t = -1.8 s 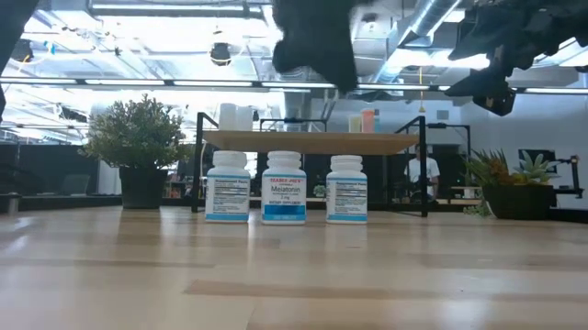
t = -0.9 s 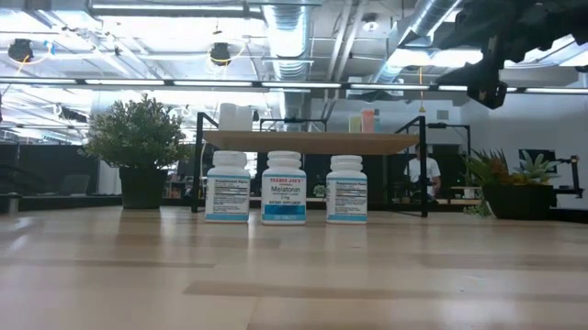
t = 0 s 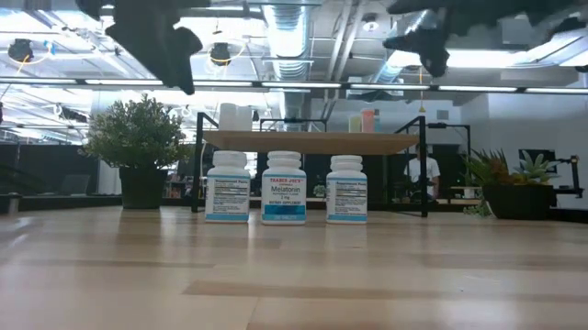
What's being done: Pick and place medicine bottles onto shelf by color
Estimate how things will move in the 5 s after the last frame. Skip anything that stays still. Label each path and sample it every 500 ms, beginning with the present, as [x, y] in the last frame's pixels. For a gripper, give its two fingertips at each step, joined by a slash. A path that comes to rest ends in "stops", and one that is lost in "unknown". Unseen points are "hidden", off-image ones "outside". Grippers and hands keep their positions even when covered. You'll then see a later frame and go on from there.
robot's left gripper: [191, 95]/[174, 88] [188, 86]/[171, 72] [177, 68]/[163, 52] [169, 72]/[155, 57] [158, 40]/[149, 20] [163, 59]/[151, 43] stops
robot's right gripper: [388, 13]/[384, 47] [364, 63]/[361, 84] [346, 86]/[346, 103] [372, 114]/[364, 127] [395, 120]/[389, 131] [374, 120]/[371, 131] [360, 116]/[357, 131] [353, 136]/[349, 147] [344, 155]/[339, 161] [344, 172]/[337, 174] [344, 174]/[337, 176]

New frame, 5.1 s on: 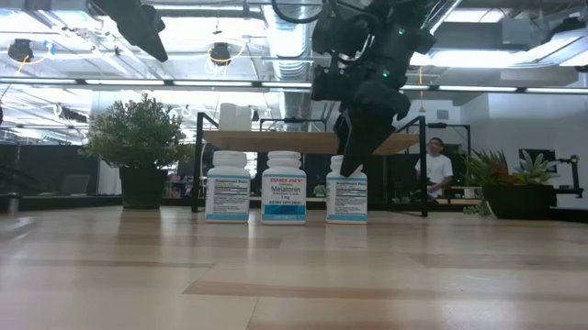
white medicine bottle with facts label: [346, 189] [346, 189] [345, 189] [319, 99] [310, 96] [307, 110] [308, 116] stops
robot's right gripper: [344, 175]/[337, 176] [344, 175]/[337, 176] [342, 174]/[339, 176] [323, 91]/[323, 99] [297, 51]/[301, 56] [297, 98]/[300, 100] [303, 107]/[305, 109] [302, 110]/[304, 112] [293, 66]/[297, 69] outside/[338, 18] outside/[409, 8]

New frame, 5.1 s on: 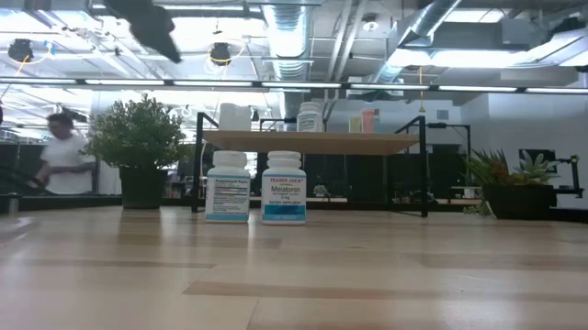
white medicine bottle with facts label: [228, 187] [228, 187] [228, 187] [228, 187] [228, 187] [228, 187] [242, 161] [259, 128] [277, 95] [282, 95] [284, 103]
robot's left gripper: [178, 63]/[169, 50] [225, 112]/[217, 103] [224, 136]/[217, 132] [227, 133]/[221, 129] [219, 144]/[213, 138] [233, 158]/[220, 153] [231, 188]/[219, 189] [229, 186]/[222, 186] [259, 109]/[258, 104] [279, 84]/[283, 81] [277, 103]/[281, 101]
robot's right gripper: outside/[419, 10] [458, 3]/[452, 34] [461, 6]/[453, 37] [461, 6]/[453, 37] [460, 7]/[453, 37] [461, 7]/[453, 37] [462, 8]/[454, 38] [463, 9]/[455, 39] [463, 9]/[454, 38] [460, 6]/[451, 36] [459, 6]/[450, 35]

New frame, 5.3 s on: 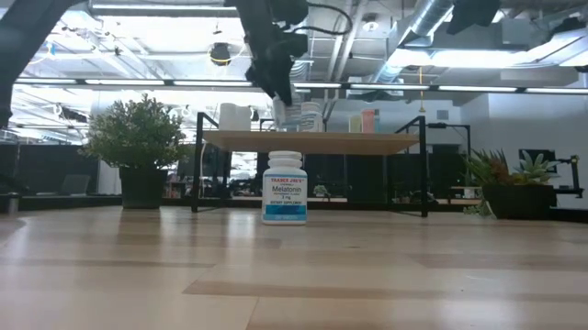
robot's left gripper: [282, 107]/[286, 105] [281, 113]/[287, 110] [289, 104]/[298, 103] [261, 79]/[267, 77] [263, 105]/[269, 110] [272, 101]/[278, 107] [256, 73]/[261, 77] [228, 42]/[225, 34] [184, 41]/[179, 32] [175, 39]/[169, 28] [164, 19]/[155, 4]
robot's right gripper: [459, 6]/[451, 35] [460, 7]/[451, 36] [460, 7]/[451, 36] [460, 7]/[451, 36] [461, 7]/[452, 37] [461, 7]/[452, 37] [455, 8]/[446, 37] [373, 51]/[368, 69] [325, 95]/[324, 109] [309, 53]/[308, 73] [315, 96]/[310, 109]

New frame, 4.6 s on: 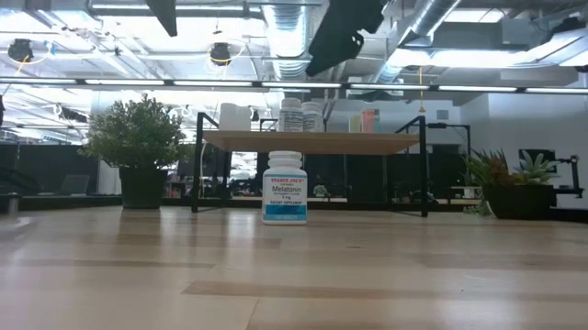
white and blue melatonin bottle: [284, 188] [284, 188] [284, 188] [282, 188] [282, 188] [290, 186] [303, 119] [314, 103] [317, 111] stops
robot's left gripper: [173, 37]/[167, 26] [163, 18]/[154, 2] [161, 23]/[151, 9] stops
robot's right gripper: [312, 55]/[310, 76] [318, 105]/[313, 116] [293, 154]/[293, 157] [284, 174]/[283, 173] [279, 182]/[280, 181] [285, 179]/[288, 181] [292, 71]/[296, 78] [308, 100]/[314, 104] [313, 105]/[317, 108] stops

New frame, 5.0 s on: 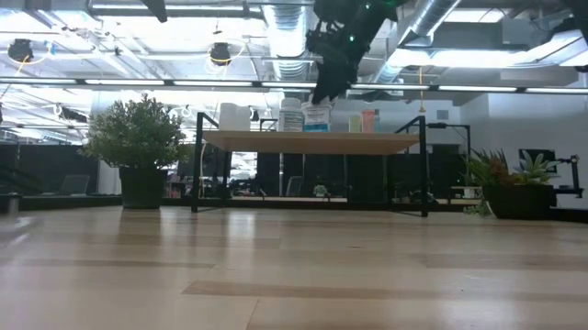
robot's left gripper: [163, 22]/[154, 10] [164, 22]/[154, 10] [157, 13]/outside outside [190, 31]/[193, 19] [174, 64]/[179, 53] [164, 62]/[165, 45] [157, 77]/[154, 59] [163, 83]/[151, 61] [164, 91]/[157, 72] [164, 91]/[157, 72]
robot's right gripper: [313, 104]/[320, 107] [314, 38]/[321, 47] [376, 18]/[373, 36] outside outside outside/[468, 3] [485, 10]/[478, 23] [494, 10]/[487, 24] [495, 11]/[488, 26] [497, 30]/[490, 43] [478, 32]/[471, 44]

